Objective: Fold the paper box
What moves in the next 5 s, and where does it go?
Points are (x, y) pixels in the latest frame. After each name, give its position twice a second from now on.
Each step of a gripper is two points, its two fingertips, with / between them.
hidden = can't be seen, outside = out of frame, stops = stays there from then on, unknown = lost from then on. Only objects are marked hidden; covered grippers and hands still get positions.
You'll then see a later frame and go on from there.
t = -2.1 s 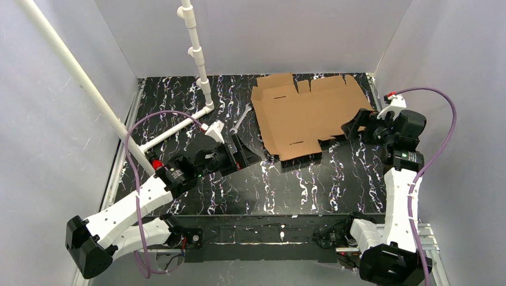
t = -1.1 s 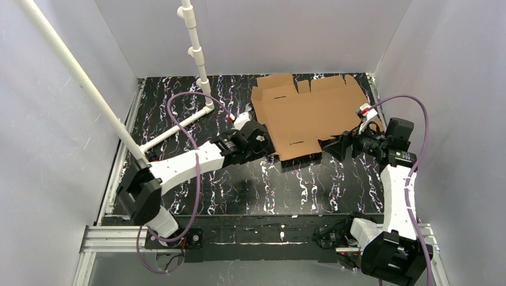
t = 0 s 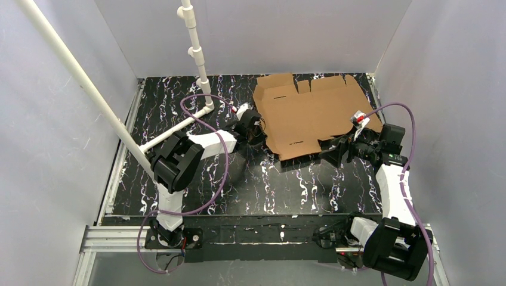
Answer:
brown cardboard box: (309, 114) (310, 135) (313, 147) (315, 151) (315, 151) (315, 151) (315, 151) (312, 149) (305, 149) (304, 155) (299, 155)
robot's left gripper: (266, 136)/(266, 136) (266, 155)/(266, 155) (268, 172)/(269, 172) (253, 170)/(270, 170) (252, 173)/(269, 175) (255, 168)/(269, 167) (261, 164)/(264, 163) (255, 164)/(255, 164) (254, 145)/(254, 145) (253, 134)/(253, 134) (252, 120)/(252, 120)
robot's right gripper: (320, 153)/(331, 142) (319, 156)/(331, 144) (320, 163)/(332, 150) (327, 166)/(338, 150) (336, 194)/(334, 173) (333, 191)/(331, 181) (329, 185)/(329, 183) (326, 180)/(325, 178) (314, 171)/(310, 151) (310, 107)/(317, 86) (317, 97)/(327, 81)

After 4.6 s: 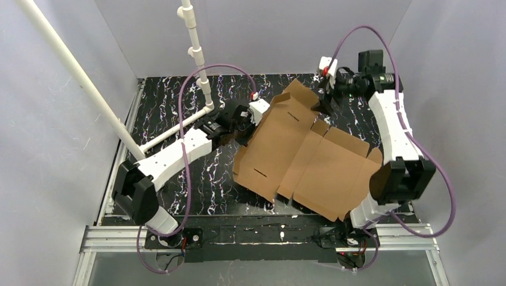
brown cardboard box: (304, 156) (298, 155) (292, 155) (288, 154) (290, 150) (300, 142) (297, 151) (290, 160) (287, 163) stops
robot's left gripper: (253, 135)/(253, 135) (252, 119)/(252, 119) (251, 118)/(251, 118) (248, 117)/(248, 117) (246, 120)/(246, 120) (252, 133)/(252, 133) (247, 156)/(247, 156) (237, 170)/(237, 170) (235, 177)/(235, 177) stops
robot's right gripper: (310, 109)/(317, 88) (315, 98)/(326, 81) (315, 101)/(325, 87) (316, 96)/(316, 95) (313, 90)/(313, 90) (302, 88)/(302, 88) (288, 108)/(293, 100) (323, 137)/(337, 125) (327, 135)/(340, 124) (315, 121)/(322, 112) (303, 129)/(305, 117)

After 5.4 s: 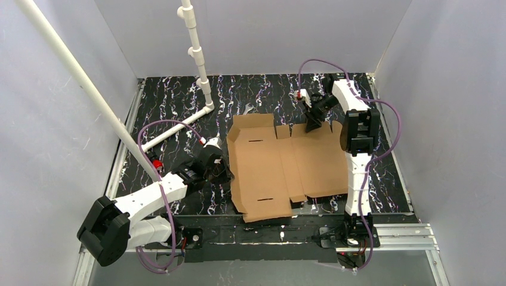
brown cardboard box: (287, 164) (287, 163) (291, 144) (292, 139) (290, 138) (289, 138) (281, 137) (271, 135) (262, 132) (261, 128) (269, 124)
robot's left gripper: (234, 176)/(234, 176) (233, 176)/(234, 176) (221, 157)/(240, 164) (225, 107)/(245, 127) (245, 79)/(259, 104) (253, 88)/(258, 99) (254, 93)/(254, 93) (244, 98)/(244, 98) (239, 93)/(239, 93) (243, 92)/(243, 92) (246, 91)/(246, 91)
robot's right gripper: (305, 132)/(305, 126) (306, 126)/(306, 126) (311, 104)/(311, 104) (311, 99)/(311, 99) (310, 98)/(310, 98) (309, 98)/(309, 98) (308, 99)/(308, 94) (326, 99)/(339, 80) (318, 135)/(331, 136) (312, 130)/(321, 136) (309, 137)/(322, 143)

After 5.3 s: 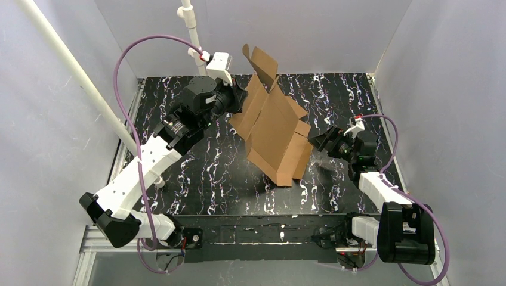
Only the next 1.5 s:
brown cardboard box: (274, 122) (274, 124) (276, 132) (277, 137)
robot's left gripper: (246, 90)/(246, 90) (246, 93)/(246, 93) (235, 108)/(235, 108) (223, 165)/(237, 163)
robot's right gripper: (310, 138)/(323, 144) (306, 147)/(316, 151) (313, 143)/(313, 143) (329, 146)/(329, 146)

